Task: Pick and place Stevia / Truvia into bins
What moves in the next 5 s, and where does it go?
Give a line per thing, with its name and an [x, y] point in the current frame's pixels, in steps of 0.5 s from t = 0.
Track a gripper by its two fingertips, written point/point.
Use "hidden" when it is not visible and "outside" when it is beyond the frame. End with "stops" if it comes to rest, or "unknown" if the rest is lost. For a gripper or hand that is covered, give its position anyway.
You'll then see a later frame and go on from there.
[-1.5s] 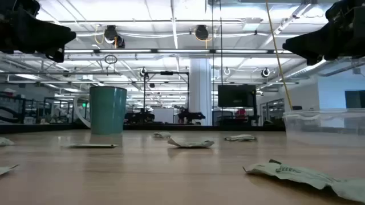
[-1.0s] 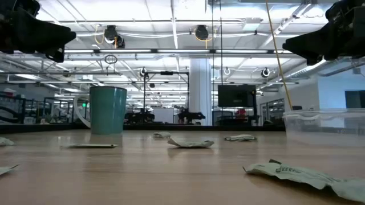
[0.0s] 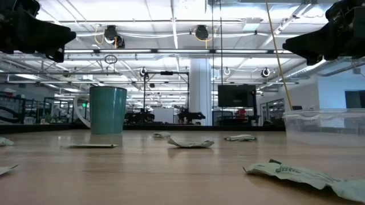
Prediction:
green sweetener packet: [2, 142] [2, 142] [2, 142] [2, 142] [2, 142] [2, 142] [2, 142] [2, 142] [1, 142] [1, 143] [10, 129]
robot's left gripper: [74, 35]/[69, 31] [74, 35]/[69, 31] [83, 35]/[80, 32] [83, 33]/[81, 29] [85, 36]/[84, 33] [90, 21]/[88, 18] [52, 69]/[44, 64] [7, 129]/outside outside outside [10, 128]/[7, 127]
robot's right gripper: [287, 43]/[284, 46] [287, 43]/[284, 46] [287, 43]/[284, 46] [287, 43]/[284, 46] [287, 34]/[284, 38] [287, 34]/[284, 39] [287, 36]/[284, 38] [287, 34]/[285, 36] stops

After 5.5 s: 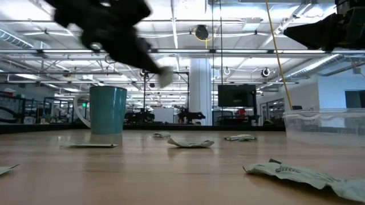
green sweetener packet: [165, 76] [239, 85] [302, 99] [319, 137] stops
green sweetener packet: [240, 138] [240, 138] [240, 138] [240, 138] [240, 138] [240, 138] [240, 135] [239, 133] [239, 130] [274, 117] [308, 104]
robot's left gripper: [162, 73]/[162, 73] [264, 71]/[265, 72] [286, 86]/[287, 86] [277, 59]/[280, 60] [196, 1]/[196, 0] outside [137, 7]/[136, 7] [136, 13]/[135, 13] stops
robot's right gripper: [287, 32]/[285, 33] [287, 34]/[285, 35] [287, 35]/[284, 38] [286, 49]/[283, 52] [269, 40]/[268, 43] [234, 69]/[233, 71] [241, 123]/[238, 123] [246, 143]/[241, 139] [244, 140]/[242, 138] [234, 106]/[234, 106] [325, 94]/[325, 95]

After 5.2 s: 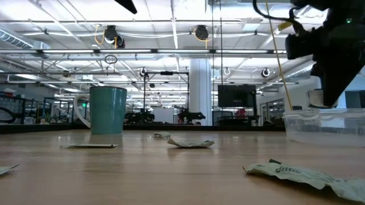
green sweetener packet: [322, 99] [324, 122] [325, 129] stops
green sweetener packet: [162, 135] [162, 135] [162, 135] [162, 135] [162, 135] [162, 135] [162, 135] [162, 135] [162, 131] [174, 106] [236, 56]
robot's left gripper: [136, 13]/[135, 13] [136, 13]/[135, 13] [132, 16]/[131, 15] [121, 59]/[119, 59] [143, 99]/[142, 100] [167, 119]/[159, 128] [167, 132]/[160, 142] [159, 142]/[154, 148] [161, 141]/[160, 141] [179, 107]/[179, 107] [240, 49]/[241, 49]
robot's right gripper: [329, 104]/[328, 104] [326, 119]/[323, 118] [268, 71]/[266, 74] [215, 71]/[215, 73] [211, 77]/[211, 77] [211, 77]/[211, 77] [211, 77]/[211, 76] [211, 77]/[210, 76] [211, 77]/[210, 76] [218, 72]/[219, 70] [258, 37]/[259, 39]

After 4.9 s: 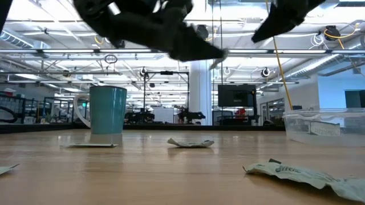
green sweetener packet: [219, 59] [273, 69] [302, 97] [313, 131] stops
green sweetener packet: [190, 144] [190, 144] [190, 144] [190, 144] [190, 144] [190, 144] [190, 144] [190, 144] [193, 144] [211, 114] [277, 88]
robot's left gripper: [223, 54]/[223, 54] [295, 68]/[296, 68] [303, 86]/[305, 86] [294, 79]/[299, 80] [203, 21]/[200, 19] outside [129, 26]/[124, 25] [128, 30]/[124, 29] stops
robot's right gripper: [253, 39]/[254, 40] [264, 42]/[266, 42] [262, 38]/[265, 40] [261, 38]/[264, 39] [240, 42]/[240, 45] [211, 64]/[206, 72] [187, 104]/[180, 110] [187, 156]/[184, 154] [194, 163]/[191, 162] [191, 127]/[191, 127] [264, 70]/[264, 70]

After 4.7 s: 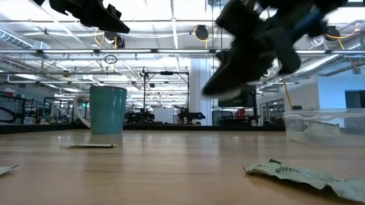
green sweetener packet: [222, 95] [314, 83] [327, 118] [330, 136] stops
flat green sweetener packet: [91, 146] [91, 146] [91, 146] [91, 146] [91, 146] [91, 146] [92, 146] [98, 146] [103, 146] [106, 143] [135, 122]
robot's left gripper: [129, 31]/[125, 30] [129, 31]/[125, 30] [128, 32]/[125, 29] [127, 35]/[124, 31] [83, 94]/[76, 90] [78, 115]/[64, 111] [82, 141]/[56, 140] [82, 152]/[62, 153] [88, 154]/[66, 158] [78, 158]/[74, 159] [118, 126]/[118, 126]
robot's right gripper: [208, 88]/[208, 88] [295, 88]/[295, 88] [311, 111]/[308, 111] [303, 99]/[296, 101] [265, 65]/[261, 66] [245, 42]/[242, 41] [233, 32]/[231, 29] [229, 32]/[228, 30] stops

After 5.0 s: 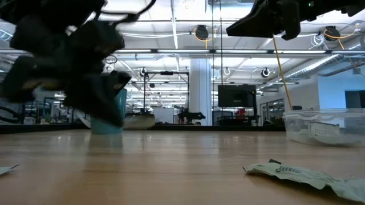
flat green sweetener packet: [135, 122] [241, 92] [310, 68] [316, 106] [319, 129] [319, 129] [319, 129] [319, 129] [319, 129] [317, 129] [314, 129]
robot's left gripper: [118, 126]/[118, 126] [229, 94]/[229, 94] [300, 68]/[301, 68] [293, 86]/[295, 87] [284, 94]/[288, 97] [241, 85]/[242, 87] [186, 41]/[185, 39] [149, 41]/[148, 39] [167, 20]/[167, 16] [170, 17]/[169, 13] [170, 17]/[169, 13]
robot's right gripper: [229, 32]/[228, 30] [227, 27]/[228, 25] [257, 31]/[261, 26] [267, 21]/[271, 18] [271, 25]/[275, 22] [258, 11]/[261, 12] outside outside outside outside outside

